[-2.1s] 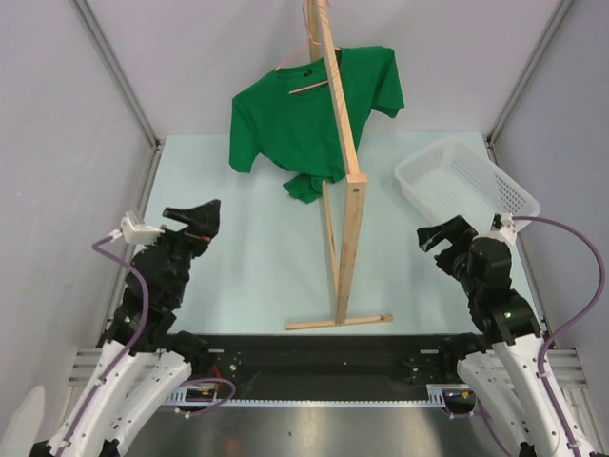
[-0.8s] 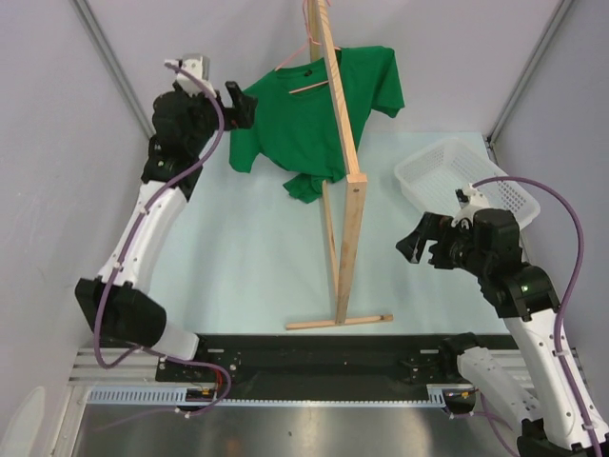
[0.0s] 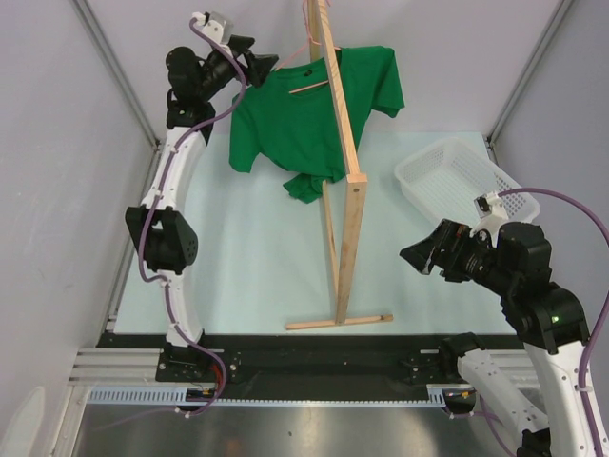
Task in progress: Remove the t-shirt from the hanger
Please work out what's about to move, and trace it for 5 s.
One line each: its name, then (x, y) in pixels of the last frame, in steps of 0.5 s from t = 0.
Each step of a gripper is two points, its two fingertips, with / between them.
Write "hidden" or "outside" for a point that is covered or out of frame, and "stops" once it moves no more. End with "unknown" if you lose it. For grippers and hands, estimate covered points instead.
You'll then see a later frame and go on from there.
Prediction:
green t-shirt: (310, 116) (310, 116) (313, 115) (313, 114) (321, 116) (329, 114) (330, 111) (311, 129) (280, 184) (308, 210) (311, 210)
pink wire hanger: (313, 63) (313, 63) (314, 62) (314, 61) (320, 66) (325, 68) (319, 65) (299, 82) (277, 144) (310, 190) (316, 190)
robot's left gripper: (255, 40)/(277, 55) (280, 27)/(298, 44) (306, 30)/(321, 38) (311, 29)/(311, 29) (312, 28)/(312, 28) (311, 30)/(311, 30) (302, 25)/(302, 25) (279, 36)/(279, 36) (269, 119)/(269, 119) (307, 144)/(307, 144) (327, 163)/(327, 163)
robot's right gripper: (402, 250)/(429, 256) (398, 251)/(423, 256) (397, 250)/(420, 256) (399, 245)/(421, 252) (401, 245)/(422, 251) (404, 249)/(425, 254) (406, 253)/(426, 257) (408, 253)/(429, 259) (404, 246)/(429, 258) (395, 229)/(415, 241) (375, 207)/(393, 217)

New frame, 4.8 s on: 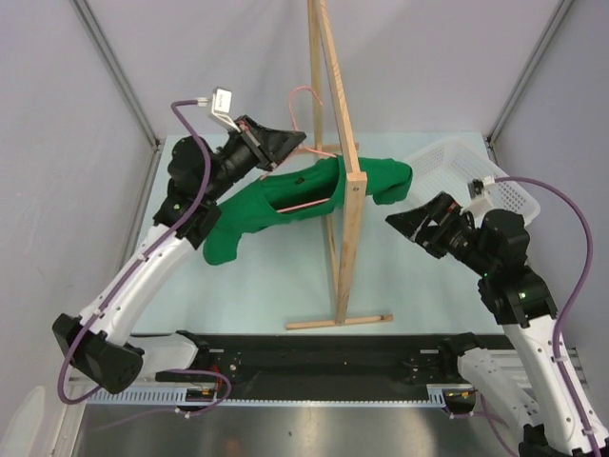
green t-shirt: (299, 198) (327, 225) (316, 226) (311, 227) (310, 227) (324, 228) (329, 230) (333, 232) (332, 234) (330, 239) (327, 244)
pink wire hanger: (304, 174) (333, 211) (329, 206) (327, 205) (326, 206) (331, 209) (334, 211) (336, 212) (338, 210) (342, 202) (356, 198)
robot's left gripper: (304, 134)/(304, 134) (341, 176)/(341, 176) (331, 172)/(331, 172) (322, 170)/(322, 170) (324, 174)/(324, 174) (322, 186)/(322, 186) (318, 191)/(318, 191) (317, 192)/(317, 192) (319, 193)/(319, 193) (324, 183)/(324, 183) (334, 181)/(334, 181)
robot's right gripper: (387, 217)/(406, 230) (359, 198)/(376, 203) (361, 200)/(384, 202) (349, 206)/(367, 207) (359, 200)/(370, 202) (384, 197)/(384, 197) (427, 208)/(427, 208) (426, 209)/(426, 209) (423, 206)/(423, 206) (407, 223)/(427, 234) (403, 202)/(424, 216)

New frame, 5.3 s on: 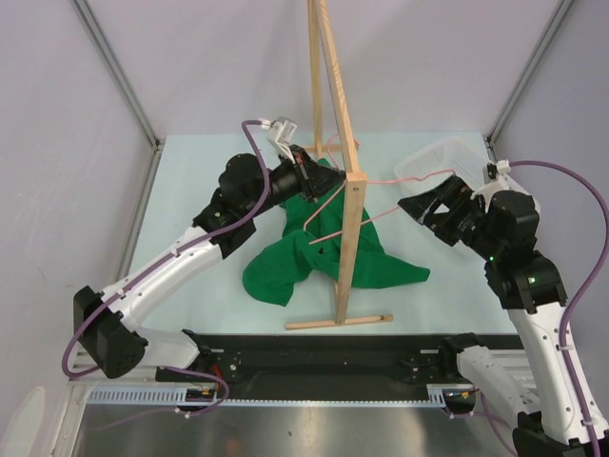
pink wire hanger: (364, 196) (358, 169) (353, 195) (352, 221) (355, 229) (357, 231) (357, 225) (356, 226) (351, 225) (319, 180) (313, 98)
robot's left gripper: (345, 172)/(345, 172) (339, 140)/(339, 140) (344, 176)/(344, 176) (345, 195)/(345, 195) (346, 204)/(346, 204) (322, 209)/(340, 217) (307, 247)/(323, 256) (309, 254)/(322, 263) (321, 260)/(321, 260) (298, 224)/(298, 224) (294, 146)/(294, 146)
robot's right gripper: (402, 201)/(422, 216) (413, 198)/(434, 213) (407, 199)/(423, 214) (379, 200)/(389, 216) (372, 197)/(375, 204) (378, 201)/(378, 201) (377, 190)/(377, 190) (376, 189)/(376, 189) (377, 189)/(375, 198) (394, 177)/(399, 203) (426, 178)/(437, 201)

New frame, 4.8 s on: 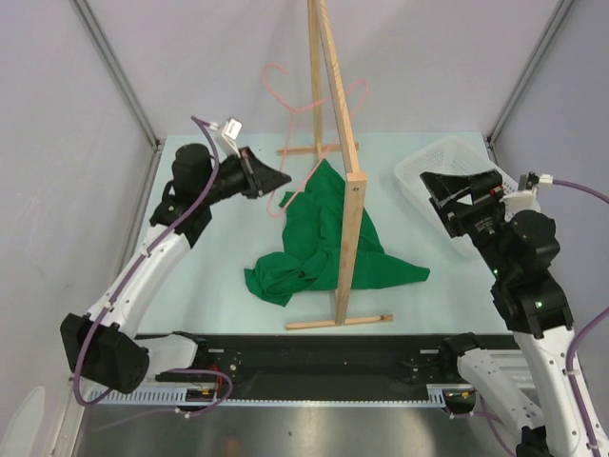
green t-shirt: (326, 246) (326, 246) (326, 246) (326, 246) (326, 246) (326, 246) (326, 246) (326, 246) (322, 242) (321, 240) (376, 233)
pink wire hanger: (308, 130) (318, 72) (326, 65) (337, 63) (345, 70) (313, 88) (330, 86) (313, 84) (336, 87) (315, 84) (326, 85)
robot's left gripper: (289, 177)/(289, 177) (301, 120)/(301, 120) (307, 117)/(307, 117) (316, 117)/(316, 117) (328, 123)/(328, 123) (312, 135)/(321, 133) (251, 151)/(273, 150) (272, 249)/(292, 248) (277, 259)/(298, 259) (274, 254)/(295, 255) (273, 252)/(295, 252)
robot's right gripper: (423, 173)/(432, 196) (426, 181)/(438, 203) (424, 181)/(437, 204) (423, 183)/(436, 205) (423, 182)/(436, 204) (417, 185)/(432, 207) (365, 215)/(389, 228) (353, 268)/(380, 278) (348, 266)/(370, 283) (360, 248)/(360, 248) (436, 196)/(436, 196)

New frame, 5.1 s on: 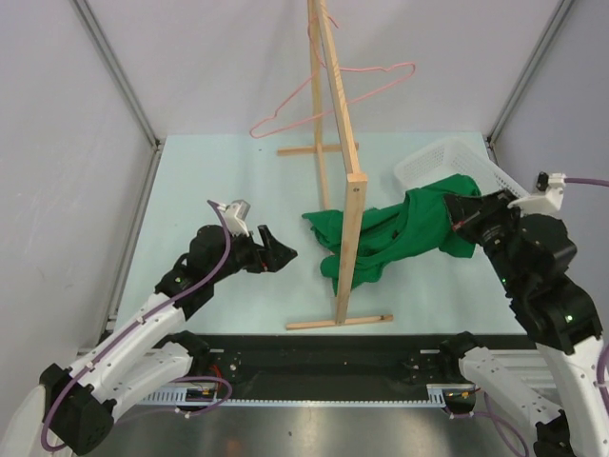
green t-shirt: (392, 231) (380, 247) (369, 262) (369, 262) (368, 257) (377, 238) (446, 181) (479, 167) (472, 208) stops
pink wire hanger: (330, 86) (309, 86) (320, 89) (327, 89) (326, 87) (322, 89) (326, 84) (330, 89) (323, 89) (335, 86) (320, 86)
robot's left gripper: (274, 252)/(295, 252) (274, 249)/(295, 249) (272, 249)/(295, 250) (273, 249)/(295, 250) (273, 249)/(295, 251) (272, 250)/(294, 252) (273, 249)/(295, 251) (274, 250)/(296, 251) (274, 250)/(296, 252) (282, 254)/(304, 257) (298, 264)/(319, 270)
robot's right gripper: (448, 195)/(448, 195) (404, 200)/(409, 202) (362, 233)/(393, 239) (353, 260)/(384, 261) (367, 262)/(376, 263) (394, 226)/(394, 226) (475, 155)/(475, 155) (506, 142)/(506, 142) (469, 173)/(493, 190) (421, 166)/(448, 179) (370, 233)/(399, 240)

